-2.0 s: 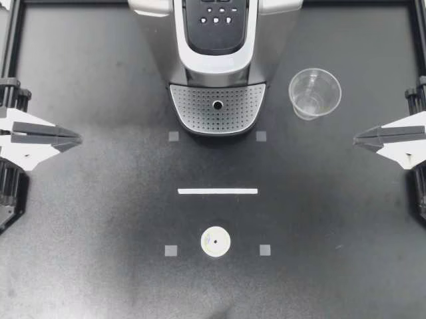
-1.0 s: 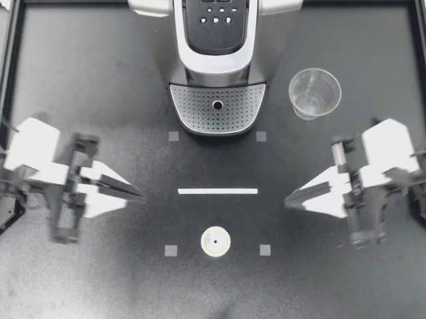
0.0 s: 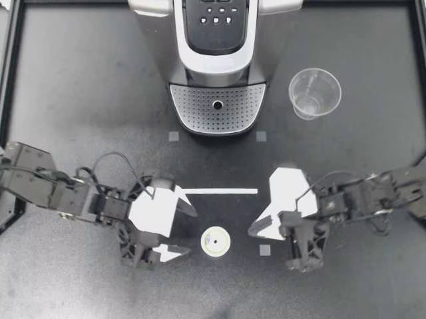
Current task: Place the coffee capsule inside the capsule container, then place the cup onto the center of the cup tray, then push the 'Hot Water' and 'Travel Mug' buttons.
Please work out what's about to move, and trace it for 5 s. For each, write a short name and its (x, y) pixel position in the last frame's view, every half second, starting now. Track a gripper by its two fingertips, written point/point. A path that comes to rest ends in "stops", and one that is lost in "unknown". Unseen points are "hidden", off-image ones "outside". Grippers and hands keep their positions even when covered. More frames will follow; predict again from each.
white coffee capsule: (216, 241) (216, 241) (216, 241) (215, 241) (214, 240) (212, 235) (200, 230) (203, 230) (203, 230) (205, 223) (206, 201)
coffee machine lid with silver handle: (216, 35) (216, 35) (216, 35) (216, 35) (216, 35) (216, 35) (216, 35) (216, 35) (215, 31) (215, 25) (216, 22)
robot's left gripper: (196, 212)/(187, 256) (207, 221)/(196, 265) (216, 224)/(204, 268) (225, 220)/(213, 263) (229, 222)/(219, 264) (225, 227)/(218, 256) (210, 219)/(203, 250) (214, 219)/(208, 250) (214, 219)/(207, 250) (215, 213)/(208, 247) (217, 194)/(211, 229)
robot's right gripper: (254, 229)/(254, 228) (239, 239)/(239, 238) (234, 240)/(234, 239) (231, 241)/(231, 240) (230, 241)/(230, 241) (231, 240)/(230, 239) (239, 127)/(239, 126) (231, 80)/(231, 80) (230, 62)/(230, 61) (234, 7)/(234, 6) outside

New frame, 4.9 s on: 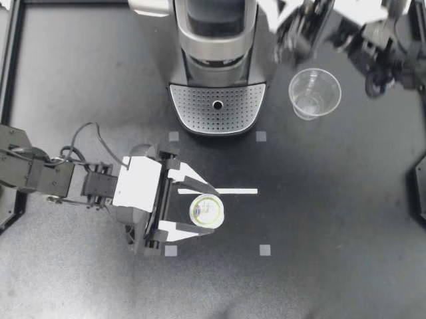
white coffee capsule: (207, 211) (203, 161) (199, 109) (201, 76) (210, 75) (213, 71) (214, 70) (216, 60) (216, 60) (216, 60) hidden
coffee machine lid with silver handle: (216, 23) (216, 18) (216, 15) (216, 15) (216, 15) (216, 15) (216, 15) (216, 15) (216, 15) (216, 19) (216, 26)
robot's left gripper: (217, 197)/(211, 231) (215, 146)/(210, 184) (202, 80)/(192, 121) (214, 63)/(204, 99) (222, 60)/(212, 93) (226, 55)/(216, 88) (230, 48)/(215, 95) (225, 39)/(214, 89) (132, 102)/(131, 139) (122, 124)/(121, 131) (121, 124)/(121, 131)

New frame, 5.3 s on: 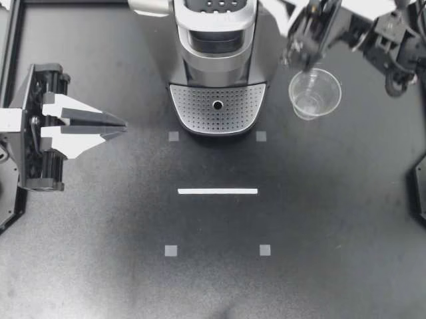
clear plastic cup: (314, 94) (314, 94) (314, 94) (314, 94) (314, 94) (311, 93) (307, 93) (288, 93) (248, 94) (222, 95) (220, 96)
robot's left gripper: (121, 124)/(120, 131) (124, 124)/(124, 131) (126, 127)/(126, 133) (138, 132)/(138, 138) (142, 134)/(141, 140) (142, 134)/(141, 140) (140, 134)/(140, 140) (132, 133)/(131, 140) stops
robot's right gripper: outside (251, 26)/(251, 25) (301, 62)/(301, 61) (353, 92)/(356, 92) (341, 98)/(358, 102) (330, 96)/(347, 100) (338, 97)/(340, 98) (314, 96)/(315, 96) (272, 88)/(273, 89) (249, 89)/(250, 89) (248, 89)/(250, 90)

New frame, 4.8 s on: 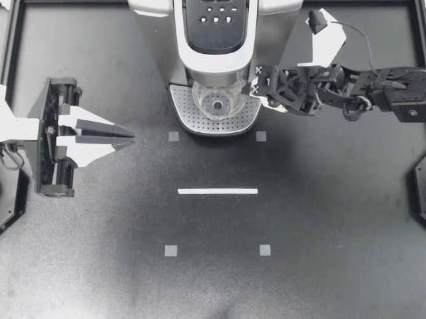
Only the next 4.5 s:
robot's left gripper: (131, 136)/(131, 143) (131, 137)/(130, 143) (129, 136)/(129, 143) (134, 136)/(133, 142) (146, 138)/(146, 143) (149, 132)/(148, 138) stops
robot's right gripper: (248, 89)/(250, 89) (247, 89)/(251, 91) (242, 85)/(256, 90) (286, 88)/(298, 86) (303, 133)/(301, 107) (284, 158)/(280, 128) (275, 163)/(271, 134) (281, 162)/(276, 132) (292, 162)/(287, 132) (291, 162)/(286, 132)

